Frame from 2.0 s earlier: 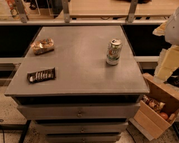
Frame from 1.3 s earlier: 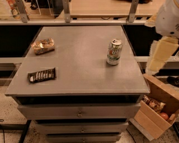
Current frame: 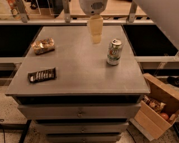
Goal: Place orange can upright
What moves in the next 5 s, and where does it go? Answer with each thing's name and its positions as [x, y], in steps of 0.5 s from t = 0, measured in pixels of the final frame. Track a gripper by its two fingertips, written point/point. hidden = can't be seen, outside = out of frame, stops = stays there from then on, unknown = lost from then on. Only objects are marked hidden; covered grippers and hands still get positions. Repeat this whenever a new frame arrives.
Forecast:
robot gripper: [96, 46]/[89, 26] [89, 46]/[83, 27] [83, 47]/[76, 28] [75, 45]/[69, 28] [67, 45]/[62, 29] [59, 46]/[55, 31] [53, 47]/[49, 32] [49, 49]/[46, 34] [45, 51]/[42, 35] [42, 53]/[40, 37] [42, 56]/[40, 39]

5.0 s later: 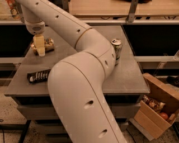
orange can: [43, 46] [43, 46] [43, 46] [43, 47] [43, 48] [43, 47] [45, 44] [51, 40] [52, 37] [52, 34] [51, 32]
robot gripper: [42, 56]/[40, 39] [43, 57]/[40, 40] [43, 58]/[40, 42] [41, 55]/[39, 44] [40, 54]/[38, 45] [40, 53]/[39, 44] [42, 50]/[41, 42] [46, 44]/[47, 36] [47, 40]/[49, 32] [46, 36]/[48, 29] [45, 32]/[47, 25]

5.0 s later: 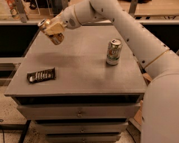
orange can: [51, 32] [46, 32] [40, 32] [37, 32] [34, 33] [33, 36] [30, 40] [29, 43] [28, 46] [29, 49] [30, 50]
robot gripper: [45, 32]/[47, 25] [39, 32]/[42, 25] [34, 31]/[36, 24] [30, 31]/[33, 24] [27, 32]/[30, 25] [26, 35]/[29, 28] [24, 39]/[27, 32] [22, 42]/[25, 35] [22, 45]/[25, 38] [22, 48]/[25, 40] [22, 49]/[26, 42]

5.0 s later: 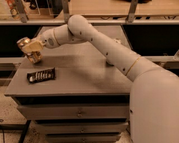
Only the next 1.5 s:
orange can: [30, 50] [30, 51] [30, 51] [34, 50]
robot gripper: [22, 49]/[26, 42] [23, 50]/[26, 42] [23, 50]/[26, 42] [25, 55]/[29, 43]

